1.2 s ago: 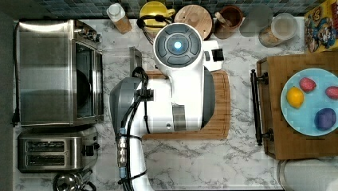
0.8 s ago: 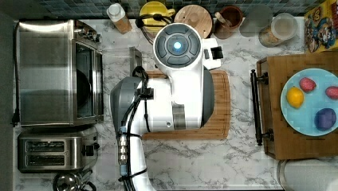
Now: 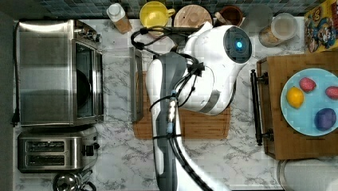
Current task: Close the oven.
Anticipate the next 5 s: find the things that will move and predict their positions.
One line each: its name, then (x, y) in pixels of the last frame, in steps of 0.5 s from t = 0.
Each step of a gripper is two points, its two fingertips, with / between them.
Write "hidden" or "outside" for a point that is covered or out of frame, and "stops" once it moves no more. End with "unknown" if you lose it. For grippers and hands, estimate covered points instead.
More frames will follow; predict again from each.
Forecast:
glass oven door with metal handle: (122, 85) (122, 85) (122, 85) (122, 85) (122, 85) (122, 85) (122, 85) (122, 85) (122, 85) (118, 85) (113, 84)
gripper: (167, 63)/(163, 63) (168, 73)/(165, 74) (164, 80)/(161, 79) (161, 86)/(158, 86) (155, 85)/(152, 85) (146, 87)/(143, 87) (145, 82)/(141, 81) (144, 84)/(141, 83) (143, 84)/(140, 83) (138, 83)/(135, 82) (132, 81)/(128, 81)

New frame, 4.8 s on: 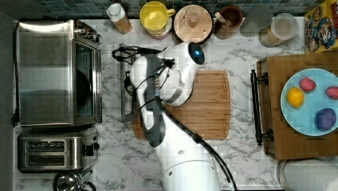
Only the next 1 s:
glass oven door with metal handle: (116, 84) (109, 84) hidden
gripper: (133, 81)/(129, 81) (120, 79)/(116, 80) (103, 78)/(98, 80)

